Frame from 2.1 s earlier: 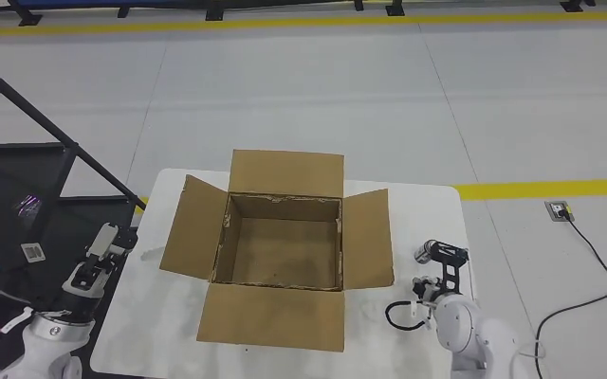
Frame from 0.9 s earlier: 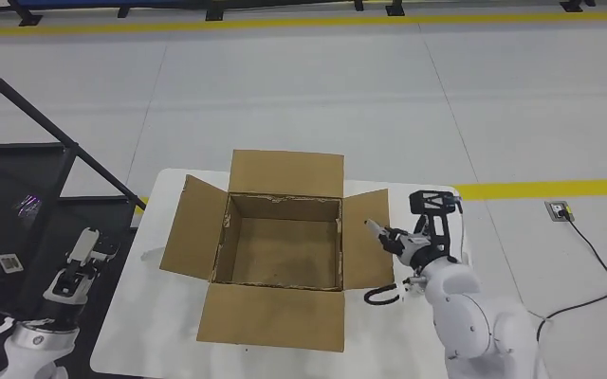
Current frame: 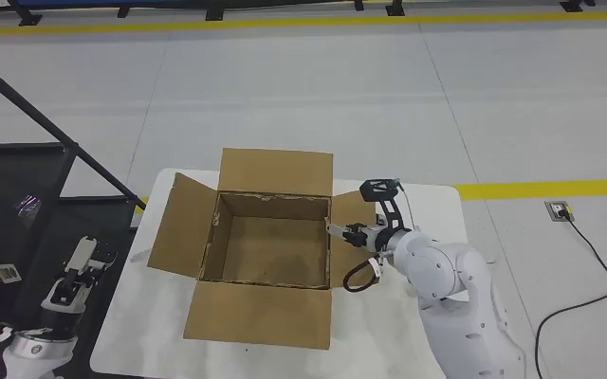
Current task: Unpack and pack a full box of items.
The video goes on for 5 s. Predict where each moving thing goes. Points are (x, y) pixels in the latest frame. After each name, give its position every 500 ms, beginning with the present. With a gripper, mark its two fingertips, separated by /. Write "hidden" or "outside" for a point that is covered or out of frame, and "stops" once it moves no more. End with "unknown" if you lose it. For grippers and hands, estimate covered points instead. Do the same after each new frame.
small white bottle: (419, 287) (419, 287) (419, 287) (419, 287) (419, 287) (419, 287) (418, 266) (417, 239) hidden hidden hidden
robot's left gripper: (103, 243)/(88, 240) (121, 241)/(108, 241) (125, 242)/(114, 242) (127, 240)/(115, 239) (131, 238)/(120, 237) (131, 238)/(120, 237) (131, 238)/(120, 237) (120, 240)/(107, 239) (93, 248)/(72, 246) stops
robot's right gripper: (327, 229)/(376, 223) (356, 234)/(415, 230) (356, 234)/(415, 231) (390, 239)/(450, 241) (400, 279)/(457, 272) (399, 291)/(447, 282) (418, 283)/(428, 282) (420, 239)/(431, 237) (349, 200)/(360, 197) (274, 228)/(283, 222) (268, 239)/(276, 234)

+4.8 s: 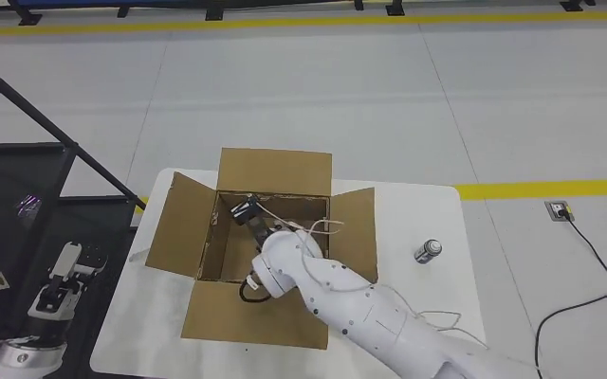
black and silver can: (428, 251) (428, 251) (428, 251) (428, 251) (428, 251) (428, 251) (428, 251) (425, 204) (340, 219) (296, 239) hidden
robot's right gripper: (269, 237)/(277, 232) (258, 247)/(284, 229) (242, 241)/(280, 216) (275, 240)/(329, 211) (408, 210)/(470, 221) (408, 238)/(464, 243) (419, 245)/(447, 246) (428, 199)/(442, 201) (339, 204)/(354, 199) (293, 242)/(306, 235) (293, 249)/(304, 242)

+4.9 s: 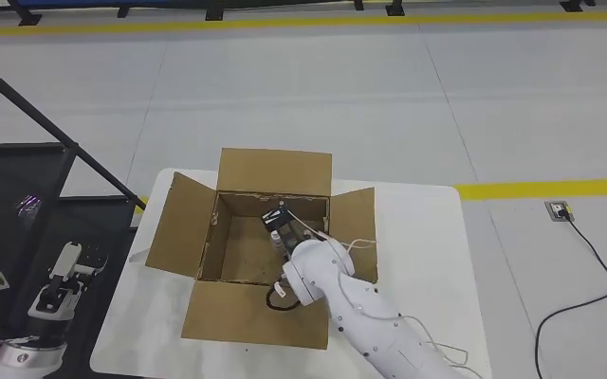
robot's left gripper: (93, 248)/(72, 246) (93, 248)/(72, 245) (79, 246)/(60, 240) (118, 250)/(121, 240) (147, 250)/(157, 245) (186, 256)/(204, 259) (204, 263)/(227, 264) (202, 259)/(224, 254) (197, 259)/(216, 250) (163, 258)/(175, 253) (143, 307)/(156, 301)
robot's right gripper: (294, 248)/(305, 241) (288, 252)/(307, 240) (273, 253)/(313, 230) (277, 249)/(334, 222) (296, 243)/(351, 223) (371, 219)/(401, 227) (347, 240)/(358, 237) (303, 252)/(312, 241) (271, 253)/(300, 243) (273, 250)/(301, 238) (278, 246)/(305, 236)

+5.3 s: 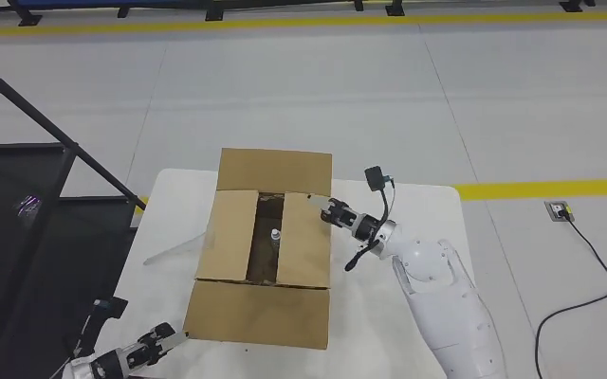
robot's left gripper: (171, 332)/(186, 334) (194, 331)/(195, 335) (194, 314)/(187, 316) (195, 286)/(180, 280) (195, 265)/(195, 256) (204, 259)/(211, 250) (213, 253)/(227, 242) (218, 250)/(237, 242) (201, 239)/(214, 231) (144, 238)/(145, 221) (147, 254)/(150, 229)
robot's right gripper: (309, 197)/(326, 208) (327, 159)/(344, 181) (329, 151)/(333, 180) (345, 149)/(332, 177) (351, 154)/(331, 179) (334, 173)/(325, 195) (310, 175)/(314, 201) (291, 205)/(303, 225) (289, 216)/(304, 236) stops

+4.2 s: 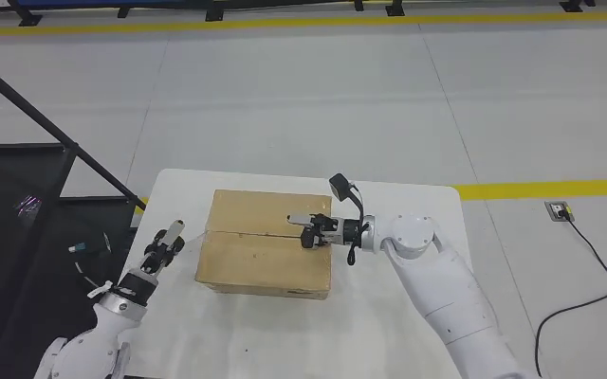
clear tape strip: (175, 249) (175, 249) (175, 249) (175, 249) (175, 249) (153, 233) (153, 225) (154, 217) (163, 212) (183, 211) (202, 210)
robot's left gripper: (174, 234)/(181, 222) (144, 238)/(145, 221) (155, 266)/(157, 239) (172, 275)/(169, 243) (186, 256)/(169, 224) (166, 229)/(148, 203) (164, 218)/(149, 195) (166, 213)/(156, 194) (178, 214)/(175, 198) (192, 213)/(199, 198) (207, 212)/(219, 198)
robot's right gripper: (289, 216)/(304, 237) (289, 216)/(304, 237) (289, 216)/(304, 237) (289, 216)/(304, 237) (289, 216)/(304, 237) (289, 216)/(304, 237) (291, 218)/(305, 238) (301, 219)/(312, 240) (306, 215)/(315, 238) (314, 217)/(317, 237) (323, 217)/(323, 236)

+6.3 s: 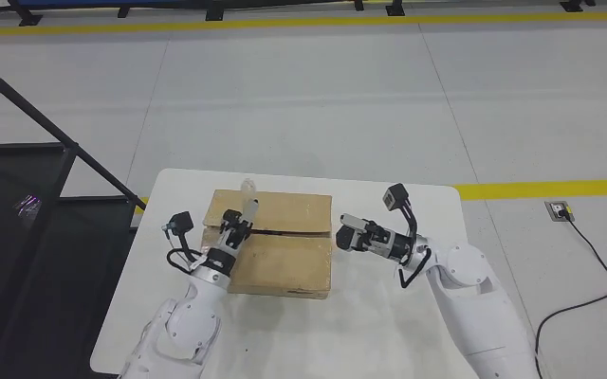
clear tape strip: (237, 211) (249, 224) (260, 234) stops
robot's left gripper: (236, 214)/(257, 201) (244, 214)/(265, 203) (209, 206)/(216, 193) (181, 221)/(182, 206) (182, 220)/(183, 205) (182, 220)/(181, 206) (180, 220)/(178, 206) (183, 221)/(183, 206) (194, 222)/(194, 206) (204, 224)/(206, 208) (211, 224)/(215, 208)
robot's right gripper: (343, 217)/(338, 236) (347, 214)/(340, 233) (330, 193)/(333, 213) (305, 206)/(324, 215) (295, 215)/(316, 219) (294, 228)/(318, 220) (295, 228)/(308, 222) (304, 220)/(304, 220) (297, 225)/(297, 225) (298, 226)/(299, 226) (296, 227)/(305, 226)

